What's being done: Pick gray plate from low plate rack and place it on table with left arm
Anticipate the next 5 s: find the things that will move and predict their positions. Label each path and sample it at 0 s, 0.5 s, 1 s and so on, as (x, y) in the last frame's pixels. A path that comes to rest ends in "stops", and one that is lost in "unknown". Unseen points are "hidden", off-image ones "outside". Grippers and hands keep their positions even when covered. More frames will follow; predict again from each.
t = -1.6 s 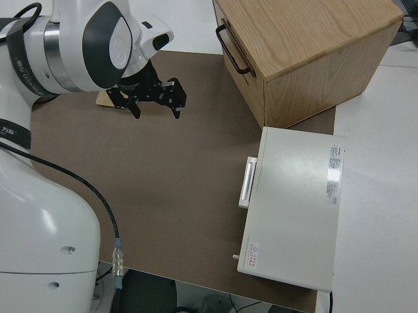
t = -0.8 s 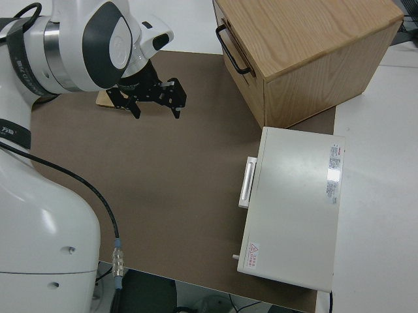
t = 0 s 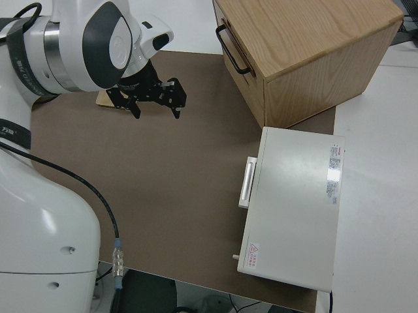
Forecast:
gray plate: hidden hidden hidden (13, 156) (15, 158) (17, 160) (19, 163) stops

